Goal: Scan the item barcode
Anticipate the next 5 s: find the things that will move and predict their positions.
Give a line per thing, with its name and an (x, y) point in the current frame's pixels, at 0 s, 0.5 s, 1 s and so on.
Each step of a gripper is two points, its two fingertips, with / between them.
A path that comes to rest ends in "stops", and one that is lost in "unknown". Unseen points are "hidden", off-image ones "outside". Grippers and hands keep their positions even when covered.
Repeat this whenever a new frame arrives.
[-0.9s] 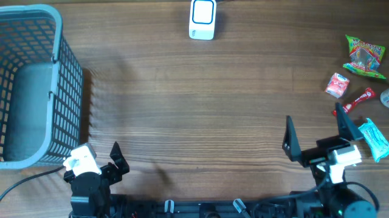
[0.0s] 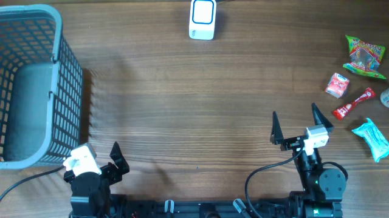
robot's left gripper: (84, 158)/(115, 145) (84, 158)/(115, 145) (84, 158)/(115, 145) (84, 158)/(115, 145) (84, 158)/(115, 145) (84, 158)/(115, 145) (84, 158)/(115, 145) (82, 143)/(114, 131) (94, 120)/(123, 113) (93, 118)/(124, 112) (98, 118)/(129, 113)

